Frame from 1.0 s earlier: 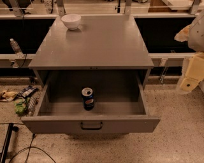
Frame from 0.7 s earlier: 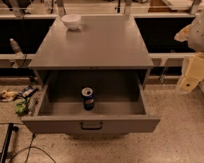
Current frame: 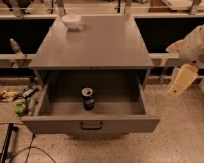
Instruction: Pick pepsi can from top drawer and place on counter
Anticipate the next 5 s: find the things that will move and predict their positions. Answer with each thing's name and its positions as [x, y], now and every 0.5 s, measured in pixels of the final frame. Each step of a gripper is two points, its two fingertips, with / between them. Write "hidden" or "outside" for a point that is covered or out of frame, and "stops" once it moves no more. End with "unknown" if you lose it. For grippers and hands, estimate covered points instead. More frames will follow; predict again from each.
robot gripper: [166, 50]/[167, 97] [154, 54]/[154, 98] [143, 59]/[142, 100] [142, 62]/[141, 101] [139, 68]/[134, 106] [134, 71]/[128, 109] [123, 73]/[117, 111] [111, 74]/[105, 111] [103, 74]/[97, 109] [102, 77]/[95, 110] [100, 80]/[93, 110]

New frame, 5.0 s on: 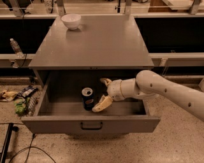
blue pepsi can: [88, 99] [88, 98] [87, 96] [86, 97] [87, 103] [104, 92] [113, 78] [116, 66] [118, 54] [113, 44] [109, 37]
robot gripper: [100, 80]/[93, 110] [96, 80]/[88, 106] [89, 85]/[83, 99] [88, 86]/[82, 101] [89, 90]/[83, 108] [106, 78]/[99, 98] [116, 64]/[108, 83] [118, 53]/[110, 71] [121, 41]/[114, 57] [115, 32]/[109, 47] [111, 26]/[106, 39]

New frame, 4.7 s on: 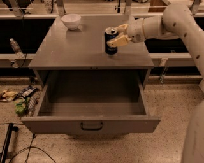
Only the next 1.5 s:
blue pepsi can: [111, 41] [108, 36] [108, 36] [108, 38]
robot gripper: [113, 30]/[107, 43] [110, 25]/[105, 37] stops

